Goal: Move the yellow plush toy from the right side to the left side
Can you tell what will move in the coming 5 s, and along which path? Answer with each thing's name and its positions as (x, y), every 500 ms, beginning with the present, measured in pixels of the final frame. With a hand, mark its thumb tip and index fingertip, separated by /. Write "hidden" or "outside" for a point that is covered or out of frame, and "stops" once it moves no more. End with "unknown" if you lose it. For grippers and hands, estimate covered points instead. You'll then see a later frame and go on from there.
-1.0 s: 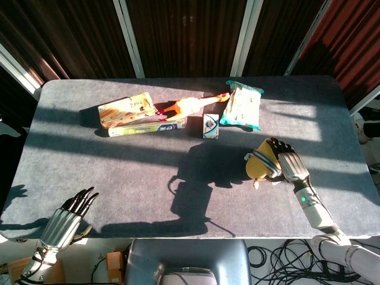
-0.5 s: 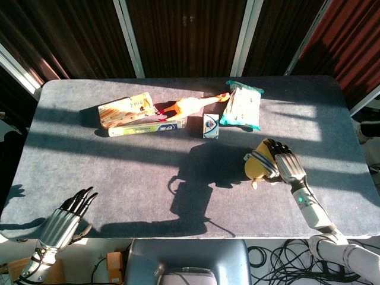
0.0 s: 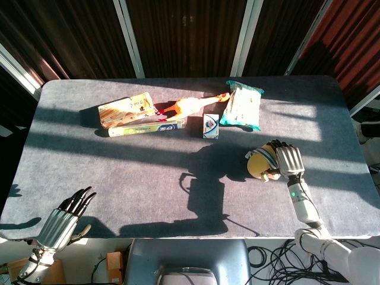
yellow plush toy: (264, 162) (220, 164) (176, 185) (172, 185) (173, 184) (173, 184) (173, 184) (173, 184) (173, 183) (167, 179) (133, 170)
left robot hand: (90, 225)/(96, 193) (88, 224)/(93, 191) (85, 223)/(90, 189) (86, 224)/(91, 191) (88, 225)/(94, 193) (108, 221)/(116, 189) (146, 212)/(158, 181) (170, 208)/(184, 178) (178, 199)/(186, 178) (168, 196)/(175, 174) (131, 189)/(140, 164)
right robot hand: (266, 171)/(267, 143) (225, 177)/(219, 148) (186, 194)/(173, 166) (185, 194)/(176, 157) (208, 195)/(201, 154) (277, 205)/(278, 166) (292, 211)/(294, 171) (295, 214)/(297, 173) (295, 216)/(296, 175) (295, 221)/(292, 179) (294, 222)/(290, 181)

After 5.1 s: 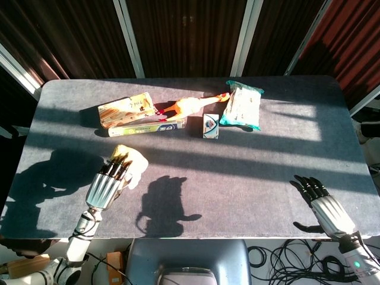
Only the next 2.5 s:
yellow plush toy: (125, 168) (108, 176) (109, 184) (109, 186) stops
left robot hand: (123, 188)/(132, 162) (105, 197)/(113, 166) (107, 205)/(113, 171) (100, 209)/(106, 175) (86, 225)/(93, 192) (83, 232)/(91, 198)
right robot hand: (294, 223)/(290, 182) (292, 223)/(288, 182) (292, 224)/(287, 182) (292, 225)/(287, 183) (291, 228)/(286, 187) (291, 230)/(286, 189)

